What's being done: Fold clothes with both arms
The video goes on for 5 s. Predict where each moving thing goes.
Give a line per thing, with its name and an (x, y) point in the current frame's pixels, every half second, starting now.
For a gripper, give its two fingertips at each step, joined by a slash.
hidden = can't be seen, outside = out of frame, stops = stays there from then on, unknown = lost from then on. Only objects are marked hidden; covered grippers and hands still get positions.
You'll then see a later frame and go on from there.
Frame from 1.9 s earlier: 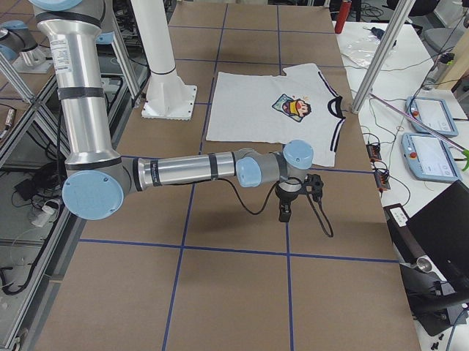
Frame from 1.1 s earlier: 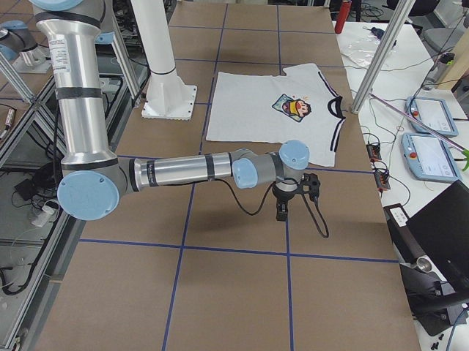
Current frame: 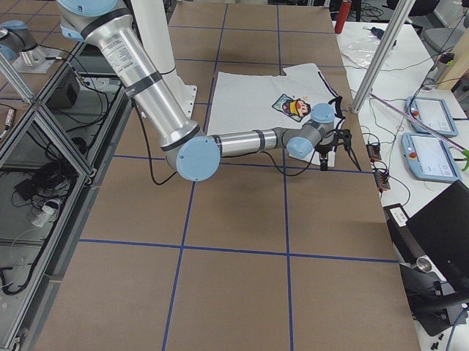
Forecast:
robot's left gripper: outside/(272, 0) outside/(273, 0) outside/(272, 1) outside/(272, 1) outside/(272, 1) outside/(272, 1) outside/(272, 1) outside/(272, 1) outside/(275, 4) (284, 13)/(282, 16) (296, 33)/(296, 37)
robot's right gripper: (321, 155)/(322, 172) (335, 155)/(334, 170) (334, 159)/(332, 172) (334, 163)/(334, 165) (331, 141)/(331, 142) (323, 125)/(323, 125) (328, 125)/(328, 125) (330, 125)/(329, 126) (329, 114)/(328, 125) (318, 104)/(318, 119) (299, 105)/(299, 122)

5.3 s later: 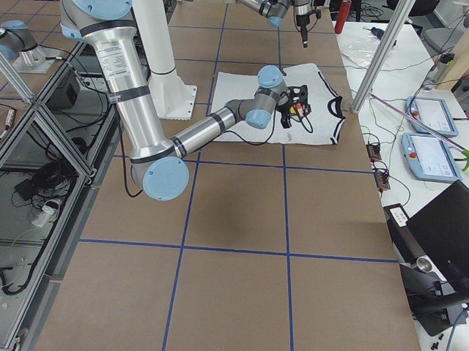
robot's left gripper: (303, 43)/(304, 47) (312, 55)/(314, 59) (312, 61)/(313, 64) (312, 63)/(313, 65) (314, 64)/(314, 64) (318, 66)/(318, 66) (321, 76)/(321, 76) (322, 81)/(322, 81) (319, 82)/(320, 85) (310, 74)/(311, 77) (281, 55)/(281, 57)
robot's right gripper: (291, 106)/(291, 125) (291, 112)/(290, 131) (292, 115)/(290, 134) (293, 116)/(291, 135) (293, 117)/(291, 136) (293, 116)/(291, 135) (293, 116)/(291, 136) (293, 116)/(292, 135) (294, 115)/(292, 134) (288, 115)/(284, 133) (264, 110)/(256, 126)

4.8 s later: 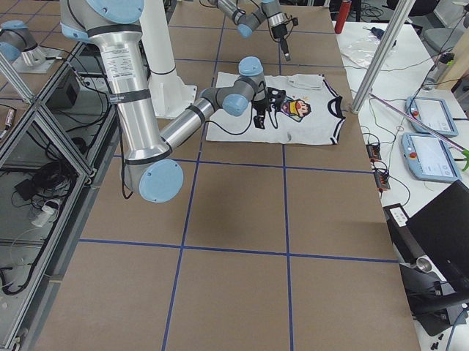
robot's left gripper: (291, 61)/(291, 63) (268, 48)/(269, 49) (266, 47)/(267, 48) (266, 47)/(267, 48) (266, 47)/(267, 48) (266, 47)/(267, 48) (266, 47)/(267, 48) (260, 49)/(261, 50) (236, 62)/(239, 65) (222, 65)/(225, 70) (218, 68)/(222, 73)
robot's right gripper: (271, 113)/(265, 129) (242, 113)/(231, 127) (223, 126)/(211, 137) (213, 130)/(203, 139) (211, 131)/(202, 139) (210, 135)/(204, 140) (207, 137)/(207, 137) (206, 133)/(206, 133) stops

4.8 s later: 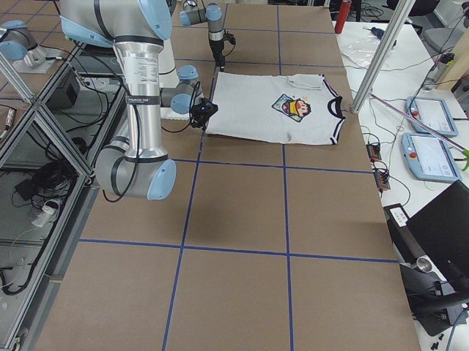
white printed T-shirt: (276, 108) (276, 108) (276, 108) (276, 108) (269, 107) (261, 106) (260, 106) (265, 107) (271, 107) (276, 108) (280, 108)
robot's left gripper: (218, 67)/(222, 72) (218, 69)/(222, 74) (219, 71)/(221, 75) (219, 72)/(221, 75) (220, 73)/(220, 73) (214, 66)/(214, 66) (199, 59)/(199, 59) (217, 52)/(217, 52) (252, 57)/(252, 57) (272, 61)/(272, 61) (285, 62)/(285, 62)
robot's right gripper: (205, 130)/(205, 130) (205, 130)/(205, 130) (205, 130)/(205, 130) (205, 130)/(205, 130) (205, 129)/(205, 129) (197, 126)/(197, 126) (191, 120)/(191, 120) (215, 117)/(215, 117) (250, 115)/(250, 115) (280, 125)/(280, 125) (304, 127)/(304, 127)

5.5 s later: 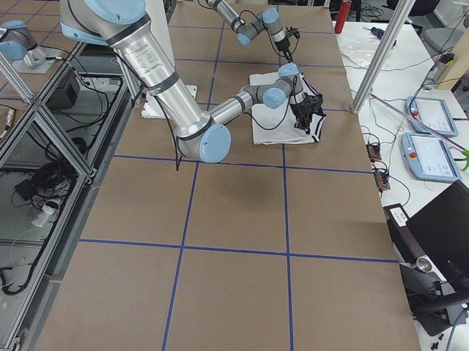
white printed T-shirt: (285, 108) (286, 109) (286, 109) (287, 109) (287, 109) (287, 109) (287, 109) (287, 109) (286, 109) (282, 110) (259, 116)
robot's left gripper: (294, 68)/(294, 68) (298, 66)/(298, 67) (300, 62)/(301, 64) (300, 61)/(301, 62) (300, 60)/(301, 61) (301, 60)/(302, 61) (301, 59)/(302, 61) (301, 59)/(302, 61) (301, 59)/(301, 60) (297, 59)/(298, 60) (282, 61)/(283, 62)
robot's right gripper: (309, 135)/(309, 135) (310, 136)/(310, 136) (312, 120)/(306, 129) (288, 122)/(278, 135) (271, 129)/(259, 140) (266, 135)/(254, 145) (263, 137)/(253, 146) (260, 139)/(255, 144) (256, 141)/(256, 141) (244, 135)/(243, 135) (205, 116)/(204, 116)

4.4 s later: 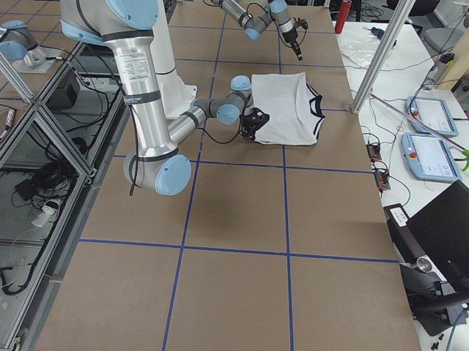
white printed T-shirt: (285, 109) (262, 115) (246, 117) (231, 118) (222, 119) (222, 119) (222, 119) (223, 118) (224, 117) (228, 115) (249, 105)
robot's left gripper: (299, 59)/(299, 60) (284, 61)/(285, 62) (274, 64)/(275, 64) (266, 68)/(268, 68) (251, 71)/(254, 72) (239, 75)/(243, 77) (236, 79)/(239, 81) (235, 80)/(238, 82) (237, 81)/(239, 82) (246, 77)/(246, 77) (276, 69)/(276, 69)
robot's right gripper: (247, 137)/(247, 137) (211, 119)/(211, 119) (176, 109)/(174, 110) (179, 106)/(169, 111) (213, 101)/(200, 109) (234, 97)/(222, 107) (237, 98)/(225, 109) (237, 98)/(225, 109) (236, 98)/(225, 109) (237, 100)/(225, 111) (244, 101)/(231, 111)

